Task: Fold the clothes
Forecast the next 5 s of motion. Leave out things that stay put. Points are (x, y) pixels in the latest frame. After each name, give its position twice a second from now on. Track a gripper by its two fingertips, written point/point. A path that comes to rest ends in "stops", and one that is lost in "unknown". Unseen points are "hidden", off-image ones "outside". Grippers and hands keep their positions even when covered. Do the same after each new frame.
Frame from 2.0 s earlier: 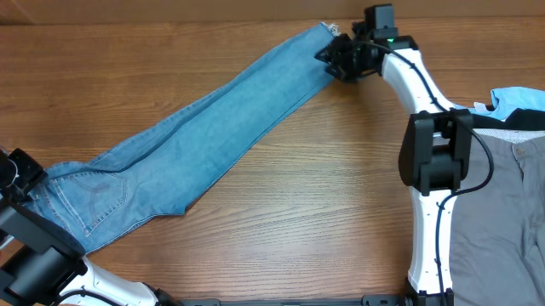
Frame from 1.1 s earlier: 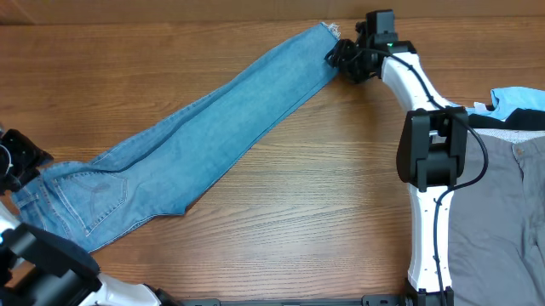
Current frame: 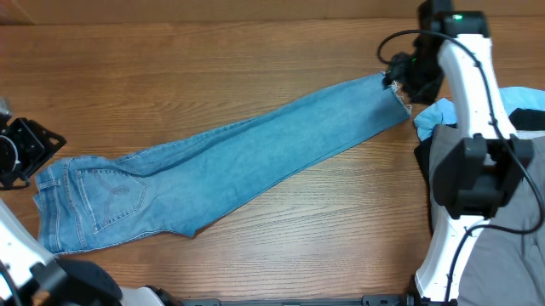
blue jeans: (215, 169) (215, 169) (215, 169) (221, 168) (230, 167) (232, 167) (232, 167) (231, 167) (228, 171) (224, 175) (221, 178)
robot's left gripper: (52, 151)/(65, 139) (78, 160)/(94, 149) (83, 170)/(102, 160) (83, 180)/(105, 169) (63, 193)/(90, 178) (21, 205)/(50, 179) (26, 205)/(49, 176) (54, 187)/(69, 169) (68, 188)/(68, 187) (50, 224)/(52, 214) (31, 200)/(49, 171)
robot's right gripper: (388, 89)/(413, 100) (402, 99)/(415, 108) (390, 107)/(397, 112) (404, 99)/(404, 99) (414, 93)/(427, 102) (397, 99)/(409, 107) (374, 112)/(383, 117) (376, 118)/(384, 123) (376, 117)/(385, 121) (375, 128)/(382, 132) (375, 128)/(382, 132)

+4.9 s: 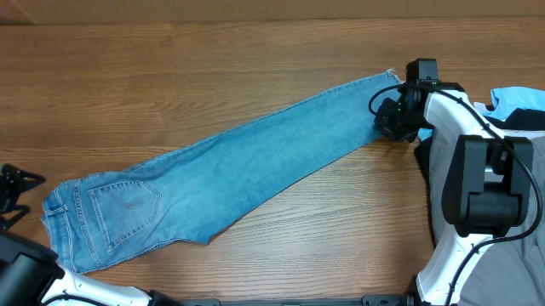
blue jeans: (221, 178) (220, 181) (214, 191) (206, 194) (206, 194) (217, 193) (245, 190) (245, 190) (225, 162) stops
robot's left gripper: (28, 207)/(43, 178) (71, 203)/(72, 202) (50, 266)/(67, 244) (41, 260)/(48, 244) (58, 165)/(100, 141) (68, 223)/(110, 190) (96, 228)/(99, 225) (110, 239)/(112, 237) (76, 165)/(90, 155) (71, 213)/(74, 211) (51, 209)/(53, 206)
robot's right gripper: (375, 128)/(382, 132) (375, 128)/(382, 132) (372, 124)/(378, 128) (372, 124)/(379, 129) (364, 128)/(364, 129) (358, 122)/(359, 123) (426, 108)/(429, 111) (427, 96)/(430, 99) (386, 101)/(392, 105) (366, 130)/(371, 133) (356, 125)/(360, 127)

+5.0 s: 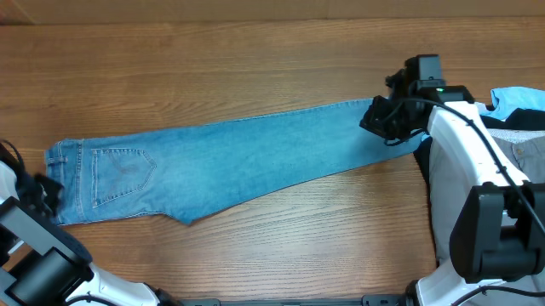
blue jeans: (225, 162) (225, 162) (225, 164) (225, 164) (225, 164) (225, 164) (209, 173) (204, 176) (204, 179) (246, 170) (266, 166)
robot's left gripper: (53, 215)/(55, 213) (63, 149)/(76, 140) (66, 203)/(72, 198) (47, 214)/(51, 210) (65, 148)/(80, 137) (108, 186)/(112, 183) (68, 227)/(68, 226) (79, 204)/(82, 201) (78, 160)/(80, 157) (50, 131)/(57, 126) (48, 132)/(56, 126)
robot's right gripper: (358, 125)/(363, 127) (333, 150)/(337, 152) (334, 150)/(337, 153) (333, 151)/(336, 155) (359, 116)/(373, 127) (408, 140)/(419, 154) (400, 143)/(415, 161) (385, 122)/(405, 137) (373, 134)/(373, 134) (424, 104)/(424, 104) (393, 92)/(393, 92)

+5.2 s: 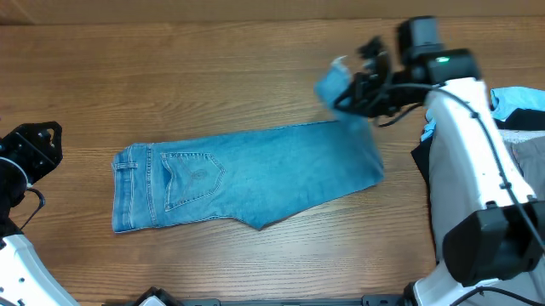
blue jeans: (252, 171) (235, 175) (222, 178) (218, 177) (217, 177) (217, 178) (217, 178) (227, 183) stops
robot's left gripper: (48, 132)/(57, 125) (54, 132)/(62, 125) (62, 130)/(71, 123) (67, 128)/(77, 121) (70, 128)/(82, 120) (87, 130)/(93, 127) (171, 168)/(171, 168) (149, 193)/(149, 193) (186, 167)/(187, 167) (213, 199)/(213, 199) (181, 204)/(181, 204)
robot's right gripper: (336, 107)/(336, 107) (256, 137)/(256, 137) (189, 158)/(190, 158) (160, 159)/(163, 158) (138, 172)/(165, 164) (240, 169)/(244, 169) (304, 169)/(311, 171) (319, 190)/(322, 191) (281, 168)/(287, 169) (253, 203)/(258, 204) (309, 192)/(310, 192)

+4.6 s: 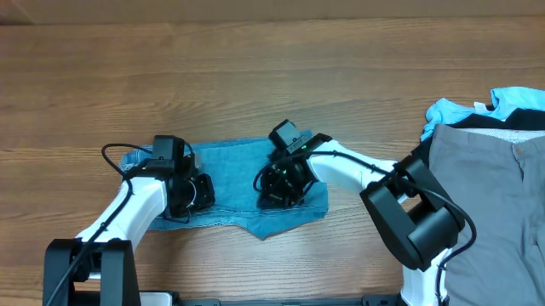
blue jeans: (227, 185) (227, 185) (227, 185) (227, 185) (230, 185) (232, 185) (232, 185) (241, 183) (250, 181) (251, 181) (238, 181)
robot's left gripper: (209, 202)/(209, 202) (177, 203)/(177, 203) (198, 151)/(200, 150) (201, 161)/(202, 161) (167, 172)/(169, 171) (119, 171)/(134, 162) (104, 179)/(136, 157) (118, 186)/(149, 165) (135, 206)/(164, 186) (159, 192)/(174, 177) (175, 191)/(175, 190)
robot's right gripper: (262, 207)/(264, 208) (315, 190)/(316, 191) (285, 151)/(289, 152) (264, 164)/(269, 166) (306, 174)/(309, 176) (308, 157)/(320, 162) (267, 177)/(280, 179) (296, 177)/(299, 179) (309, 171)/(313, 173) stops

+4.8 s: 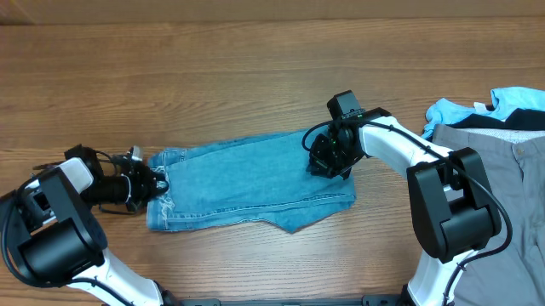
blue jeans: (251, 181) (219, 180) (188, 179) (198, 181) (218, 183) (220, 183) (218, 183) (219, 183) (228, 183) stops
robot's left gripper: (175, 188)/(176, 187) (158, 190)/(159, 189) (105, 155)/(106, 155) (166, 148)/(167, 148) (221, 159)/(223, 159) (210, 169)/(249, 165) (177, 133)/(221, 124) (176, 132)/(219, 127) (178, 149)/(216, 146) (197, 167)/(211, 167) (197, 176)/(215, 176)
robot's right gripper: (309, 171)/(313, 173) (309, 173)/(312, 175) (306, 164)/(312, 167) (308, 165)/(315, 168) (327, 158)/(334, 162) (326, 159)/(334, 163) (287, 154)/(296, 156) (247, 192)/(251, 191) (282, 192)/(292, 191) (271, 172)/(276, 171) (269, 199)/(270, 199)

